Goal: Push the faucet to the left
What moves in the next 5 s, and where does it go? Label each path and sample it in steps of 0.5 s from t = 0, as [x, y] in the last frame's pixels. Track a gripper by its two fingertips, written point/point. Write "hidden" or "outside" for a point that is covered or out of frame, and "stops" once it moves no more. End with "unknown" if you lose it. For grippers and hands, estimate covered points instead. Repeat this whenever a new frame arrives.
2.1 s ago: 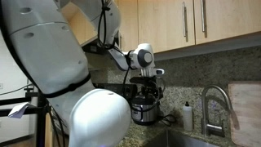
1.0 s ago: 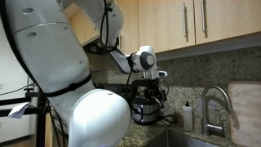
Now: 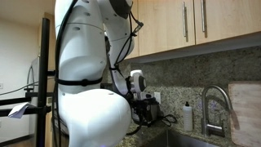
gripper: [149, 127]/[142, 122] [147, 129]/[140, 125] [146, 129]/[138, 125] [147, 130]/[138, 126] [148, 130]/[138, 126] [148, 130]/[138, 126] [148, 128]/[139, 124] [149, 128]/[140, 123] [148, 128]/[140, 123] [148, 128]/[141, 123] [161, 132]/[153, 126]

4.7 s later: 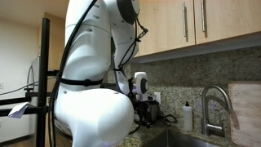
gripper: [148, 128]/[142, 122] [182, 135]/[170, 128] outside/[213, 136] [243, 145]/[216, 135] [227, 128]/[206, 119] [235, 116]/[213, 110] [227, 109]/[206, 106] [223, 104]/[203, 103] [222, 103]/[202, 102] [223, 103]/[202, 103] [231, 101]/[209, 101]

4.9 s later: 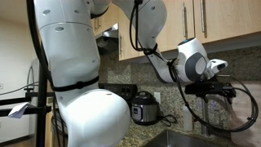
gripper: [229, 103]/[208, 102] [233, 99]/[211, 100] [238, 101]/[215, 102] [238, 103]/[217, 103] [239, 100]/[219, 101] [229, 98]/[212, 100] [227, 99]/[211, 100] [227, 99]/[211, 100] [225, 99]/[208, 100] [218, 99]/[202, 100] [217, 100]/[200, 100]

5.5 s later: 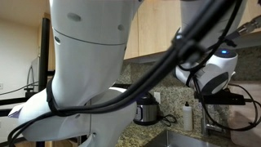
steel gooseneck faucet: [213, 110] [212, 110] [212, 110] [212, 110] [212, 110] [211, 110] [211, 110] [210, 110] [209, 110] [206, 110] [205, 110]
gripper: [218, 101]/[199, 101] [210, 101]/[192, 100] [218, 99]/[199, 98] [222, 94]/[203, 94] [216, 96]/[199, 95] [214, 100]/[197, 98] [212, 104]/[195, 103] [211, 104]/[194, 103] [202, 100]/[186, 100] [198, 100]/[183, 100] [193, 100]/[179, 100]

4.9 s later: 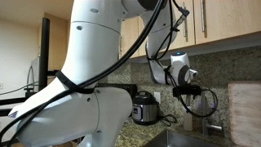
gripper: [193, 100]/[179, 100] [187, 98]/[174, 99] [184, 97]/[171, 98] [182, 97]/[169, 97] [180, 96]/[168, 97] [179, 97]/[167, 96] [177, 98]/[166, 97] [177, 98]/[166, 97] [177, 98]/[166, 97] [179, 99]/[168, 98] [180, 100]/[168, 99]

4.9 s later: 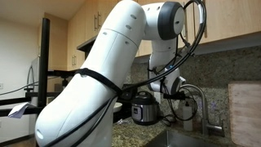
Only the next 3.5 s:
gripper: [179, 100]/[168, 99] [182, 100]/[170, 99] [190, 105]/[177, 104] [200, 115]/[184, 114] [211, 125]/[192, 123] [220, 115]/[198, 117] [228, 105]/[202, 108] [247, 103]/[215, 106]

